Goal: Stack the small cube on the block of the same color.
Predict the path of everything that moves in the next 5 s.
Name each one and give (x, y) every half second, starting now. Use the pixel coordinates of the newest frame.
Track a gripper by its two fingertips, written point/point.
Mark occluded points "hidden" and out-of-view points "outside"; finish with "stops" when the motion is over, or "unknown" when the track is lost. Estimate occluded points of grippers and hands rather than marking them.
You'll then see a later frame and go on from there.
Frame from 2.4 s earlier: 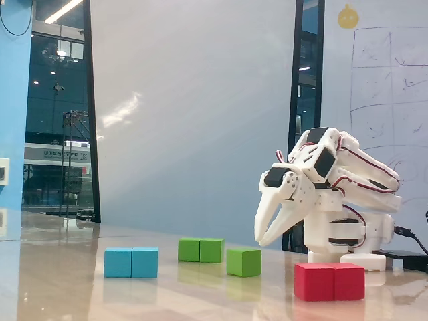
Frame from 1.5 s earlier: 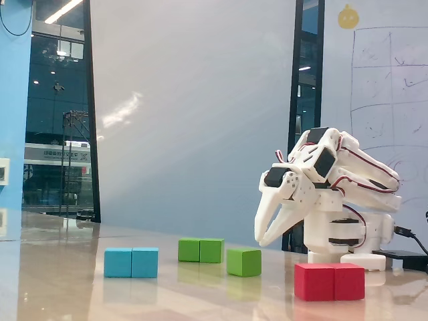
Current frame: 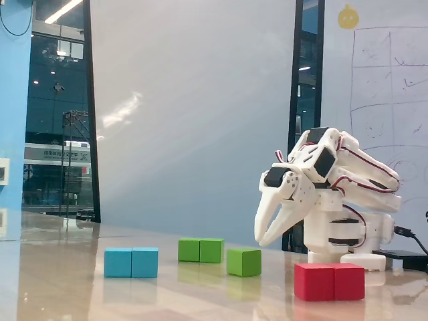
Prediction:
gripper: (261, 243)/(261, 243) (261, 243)/(261, 243) (261, 243)/(261, 243) (259, 222)/(259, 222) (253, 216)/(253, 216) (254, 238)/(254, 238) (255, 241)/(245, 241) (266, 247)/(241, 252) (266, 248)/(242, 254) (264, 253)/(239, 258) (265, 264)/(240, 271)

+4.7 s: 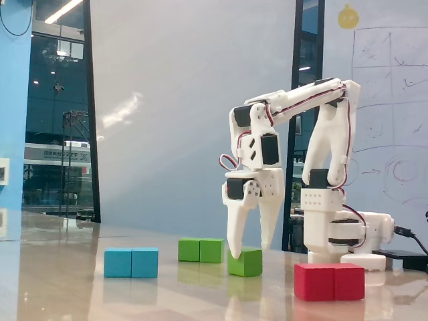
green cube: (245, 262) (247, 261) (247, 260) (225, 243) (191, 215) (184, 206) (186, 213) (189, 224) (191, 229) stops
gripper: (264, 253)/(239, 258) (263, 268)/(239, 275) (263, 268)/(246, 273) (238, 257)/(220, 258) (189, 217)/(170, 213) (189, 213)/(171, 209) (196, 229)/(178, 228) (199, 237)/(181, 237) (199, 237)/(180, 237) (199, 236)/(160, 235) (198, 238)/(155, 238)

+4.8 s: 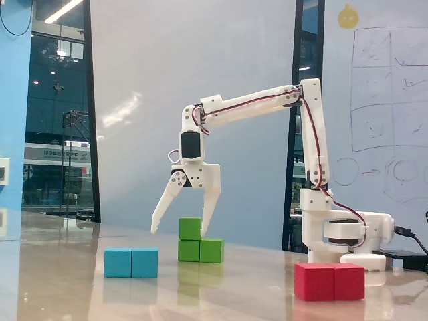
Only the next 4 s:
gripper: (198, 236)/(157, 236) (201, 238)/(157, 238) (215, 220)/(201, 215) (239, 245)/(238, 245) (253, 244)/(252, 243) (261, 244)/(260, 243) stops

